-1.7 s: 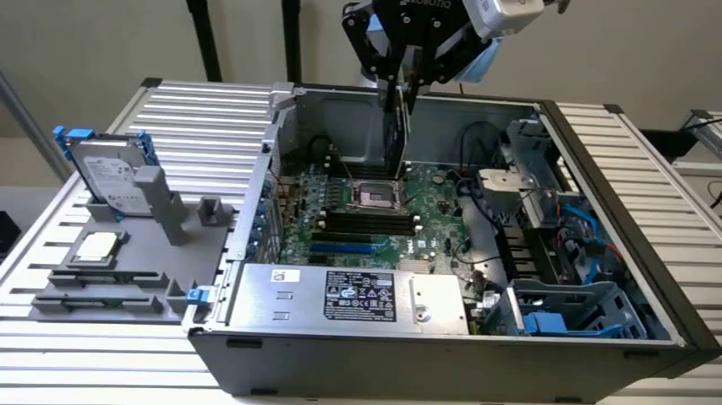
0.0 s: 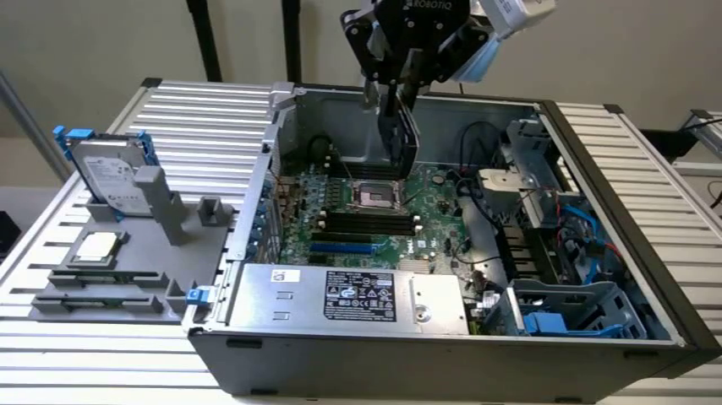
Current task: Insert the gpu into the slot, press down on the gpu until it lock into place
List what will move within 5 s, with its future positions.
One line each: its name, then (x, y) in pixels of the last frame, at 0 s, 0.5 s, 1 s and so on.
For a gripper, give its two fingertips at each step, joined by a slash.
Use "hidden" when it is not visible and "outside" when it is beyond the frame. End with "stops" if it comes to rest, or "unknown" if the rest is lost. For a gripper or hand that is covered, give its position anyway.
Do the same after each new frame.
gripper: (401, 110)/(386, 110) (400, 111)/(386, 112) (399, 113)/(386, 115) (399, 115)/(386, 118) (398, 117)/(386, 121) (398, 120)/(387, 125) (398, 123)/(388, 128) (398, 125)/(389, 131) stops

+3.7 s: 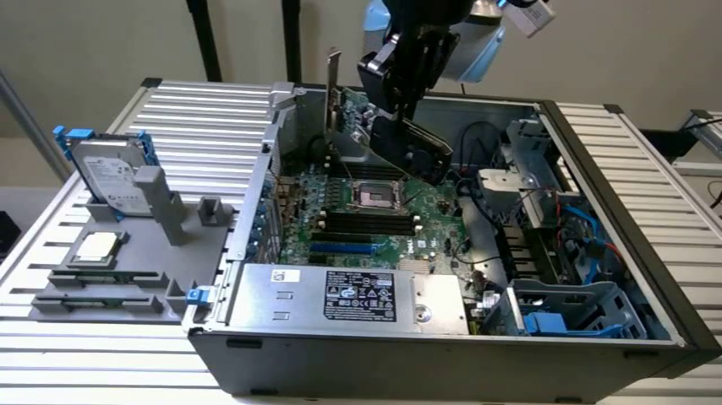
graphics card: (388, 134) (387, 135) (387, 135) (386, 136) (385, 138) (384, 140) (382, 145) (381, 150) (379, 156) (377, 163) (375, 171)
gripper: (398, 125)/(389, 131) (397, 125)/(390, 132) (397, 126)/(390, 133) (396, 126)/(391, 134) (395, 127)/(391, 136) (394, 129)/(391, 137) (393, 133)/(390, 142) (391, 140)/(389, 149) (389, 145)/(388, 155) (387, 151)/(387, 161) (386, 161)/(387, 171)

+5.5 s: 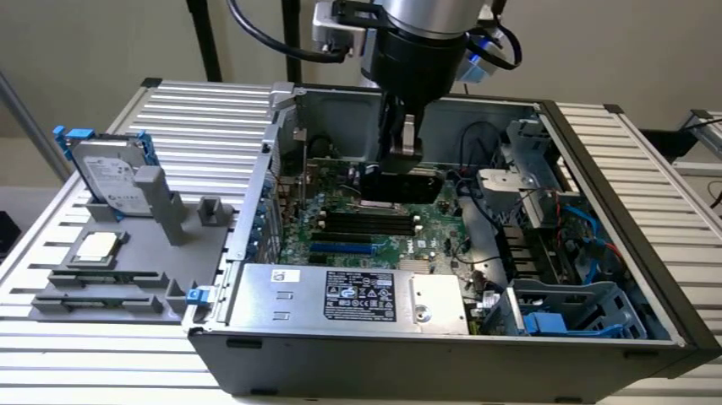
graphics card: (372, 181) (368, 187) (363, 194) (353, 200) (348, 205) (345, 209) (343, 213) (343, 216) stops
gripper: (383, 169)/(384, 179) (378, 177)/(379, 187) (375, 182)/(375, 192) (366, 187)/(366, 197) (357, 192)/(356, 202) (356, 197)/(355, 207) (355, 201)/(354, 211) (354, 205)/(353, 215) stops

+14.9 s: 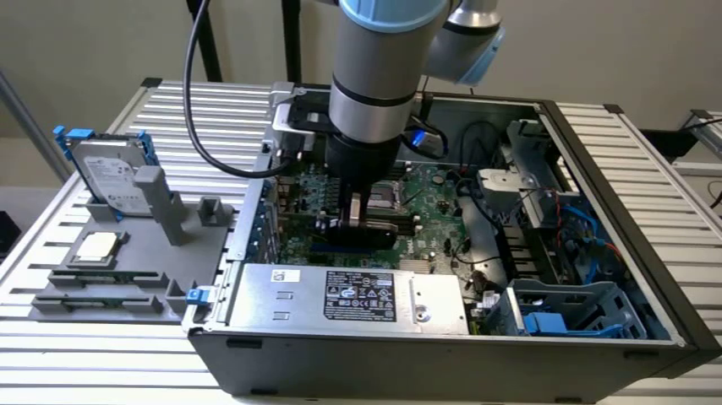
gripper: (347, 221)/(346, 231) (347, 222)/(346, 232) (347, 222)/(346, 232) (347, 222)/(346, 232) (347, 223)/(346, 233) (347, 224)/(346, 234) (347, 225)/(346, 235) (347, 226)/(346, 236) (347, 223)/(346, 237) (347, 214)/(347, 228) (348, 205)/(347, 219)

